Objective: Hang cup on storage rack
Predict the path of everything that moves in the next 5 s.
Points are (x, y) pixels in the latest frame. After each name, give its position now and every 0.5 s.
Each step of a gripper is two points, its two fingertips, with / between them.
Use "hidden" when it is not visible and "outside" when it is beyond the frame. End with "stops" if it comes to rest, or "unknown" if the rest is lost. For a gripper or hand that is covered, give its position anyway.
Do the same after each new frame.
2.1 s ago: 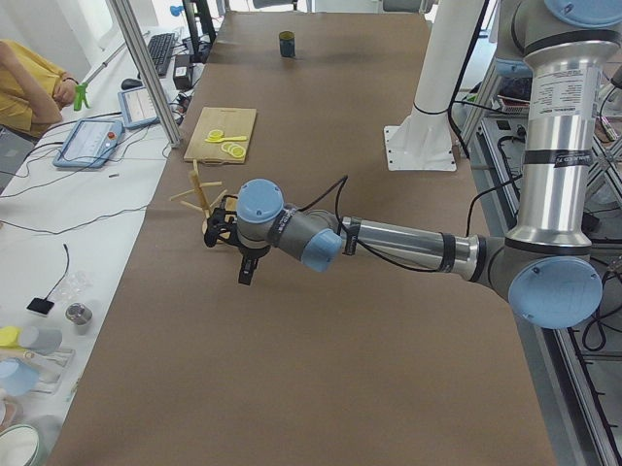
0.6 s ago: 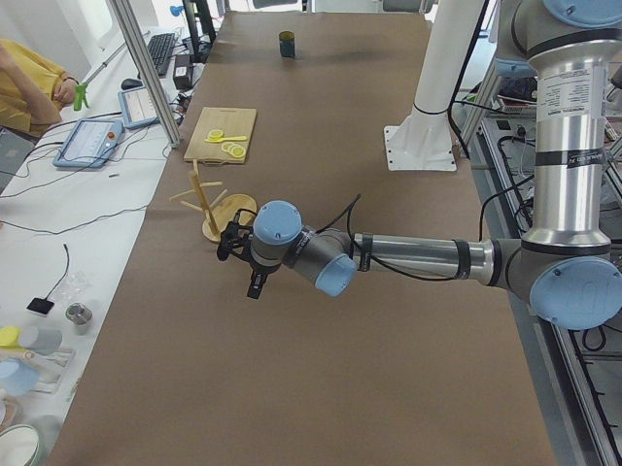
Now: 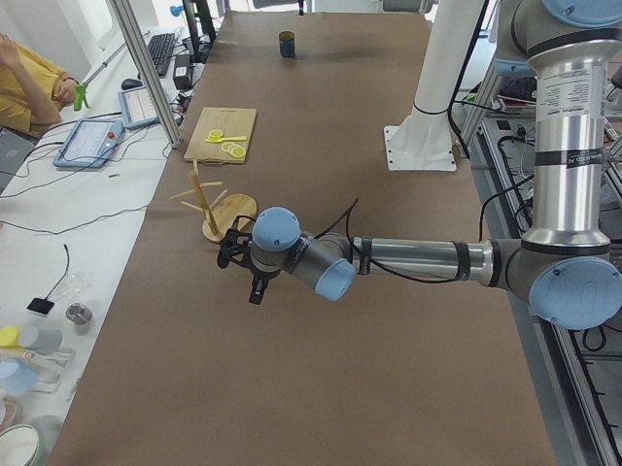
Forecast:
dark blue cup with yellow interior: (287, 45) (287, 45) (287, 45) (287, 45) (285, 43) (283, 41) (287, 66) (292, 93) (297, 120) (297, 129) (297, 134)
robot's left gripper: (256, 295)/(266, 263) (255, 295)/(264, 263) (255, 295)/(264, 264) (255, 298)/(264, 266) (255, 300)/(265, 268) (255, 299)/(265, 267) (255, 298)/(265, 267) (255, 298)/(265, 267) (255, 300)/(265, 269) (254, 298)/(264, 267) (250, 279)/(260, 249)
robot's right gripper: (302, 20)/(302, 13) (290, 25)/(290, 18) (290, 33)/(290, 26) (290, 42)/(290, 35) (289, 45)/(289, 42) (282, 42)/(282, 42) (277, 53)/(277, 52) (283, 90)/(283, 89) (295, 120)/(295, 119) (298, 133)/(298, 131) (289, 126)/(294, 118)

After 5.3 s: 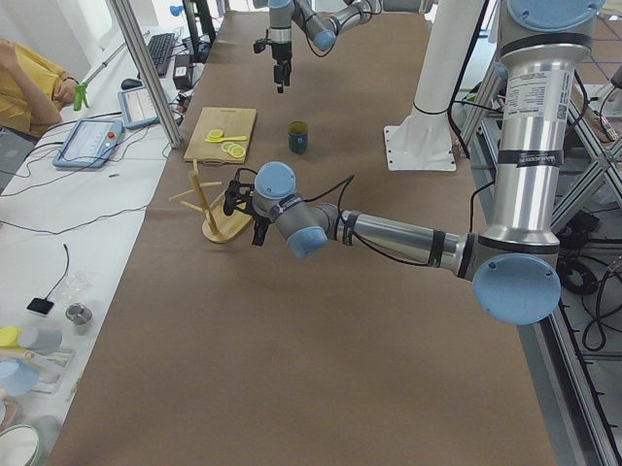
dark blue cup with yellow interior: (297, 138) (297, 138) (297, 138) (297, 138) (297, 138) (297, 138) (297, 138) (297, 137) (296, 136) (290, 131) (269, 129)
robot's left gripper: (257, 240)/(264, 212) (269, 195)/(279, 173) (282, 158)/(292, 145) (284, 158)/(300, 146) (290, 156)/(308, 145) (288, 152)/(306, 143) (291, 153)/(307, 145) (296, 154)/(309, 147) (299, 154)/(304, 151) (298, 150)/(302, 147) (273, 149)/(276, 145)
robot's right gripper: (279, 100)/(285, 93) (273, 69)/(278, 64) (271, 59)/(276, 54) (271, 56)/(276, 50) (270, 55)/(275, 49) (269, 54)/(274, 47) stops

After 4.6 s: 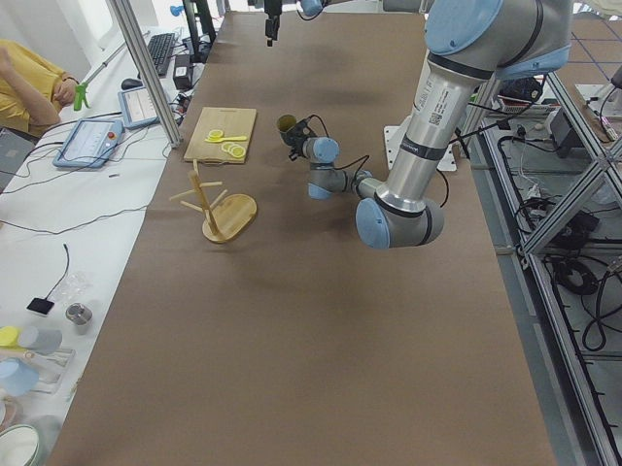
dark blue cup with yellow interior: (289, 129) (262, 129) (235, 129) (214, 134) (210, 145) (207, 152) (208, 148) (212, 138) (211, 134) (203, 136) (199, 143)
robot's left gripper: (294, 149)/(298, 146) (267, 148)/(269, 143) (255, 135)/(255, 130) (236, 132)/(233, 127) (228, 141)/(224, 138) (227, 142)/(223, 140) (228, 136)/(224, 133) (235, 127)/(232, 123) (233, 126)/(230, 123) (222, 129)/(218, 126) (215, 135)/(212, 131)

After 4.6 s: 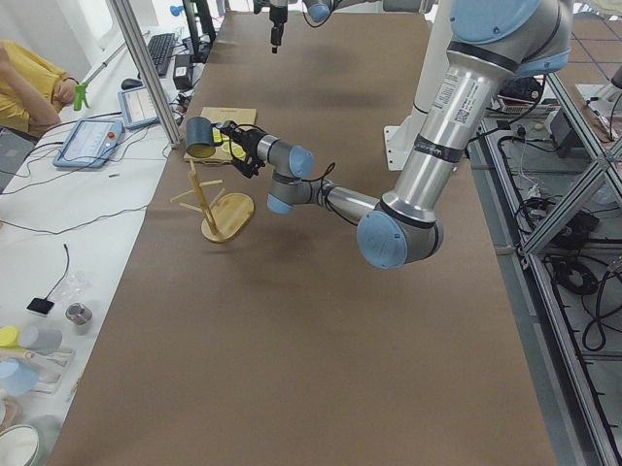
dark blue cup with yellow interior: (200, 137) (198, 146) (196, 155) (195, 163) (191, 168) stops
robot's left gripper: (219, 130)/(216, 127) (213, 136)/(210, 133) (212, 143)/(208, 140) (215, 154)/(211, 151) (216, 156)/(212, 154) (220, 163)/(210, 156) (233, 170)/(216, 157) (253, 205)/(243, 183) (262, 245)/(262, 216) (250, 279)/(257, 249) (241, 314)/(253, 287)
robot's right gripper: (274, 58)/(278, 51) (274, 58)/(278, 50) (275, 58)/(278, 51) (275, 58)/(279, 51) (275, 59)/(279, 52) (275, 59)/(279, 52) (276, 60)/(279, 53) (276, 59)/(280, 51) (274, 56)/(278, 48) (270, 48)/(274, 39) (275, 35)/(277, 25)

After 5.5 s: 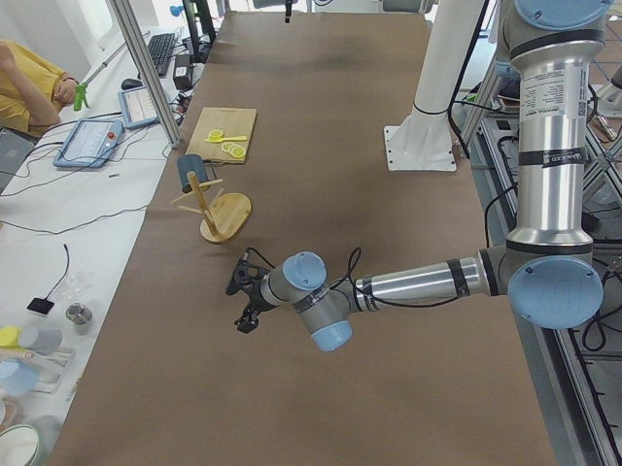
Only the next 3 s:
robot's left gripper: (237, 323)/(248, 293) (245, 314)/(252, 283) (259, 312)/(267, 281) (273, 317)/(281, 287) (284, 323)/(292, 292) (282, 318)/(288, 287) (277, 314)/(284, 284)

